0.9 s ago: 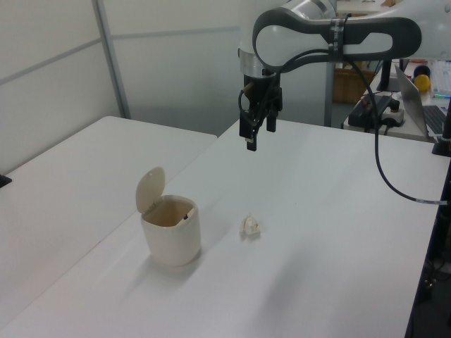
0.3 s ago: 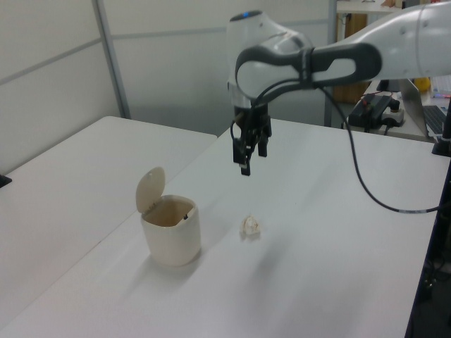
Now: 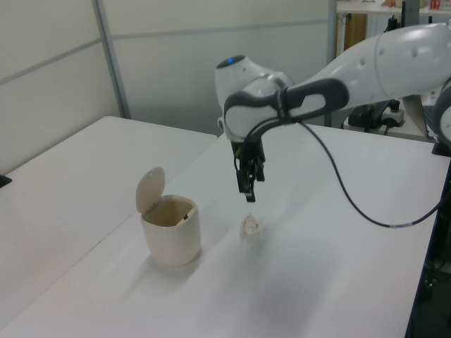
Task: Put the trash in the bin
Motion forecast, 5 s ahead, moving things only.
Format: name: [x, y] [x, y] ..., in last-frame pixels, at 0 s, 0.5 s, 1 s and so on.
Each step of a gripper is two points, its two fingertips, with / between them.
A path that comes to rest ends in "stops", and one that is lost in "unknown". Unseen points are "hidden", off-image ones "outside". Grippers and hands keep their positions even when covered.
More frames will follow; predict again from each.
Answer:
crumpled white paper: [250, 226] [250, 226] [249, 226] [217, 198] [187, 188] [183, 203] [175, 222] [173, 227] stops
gripper: [260, 182]/[251, 201] [256, 210]/[250, 230] [253, 218]/[249, 231] [233, 190]/[230, 199] [186, 184]/[181, 195] [184, 184]/[173, 202] [209, 183]/[194, 201] [215, 180]/[200, 197] [217, 174]/[203, 191] stops

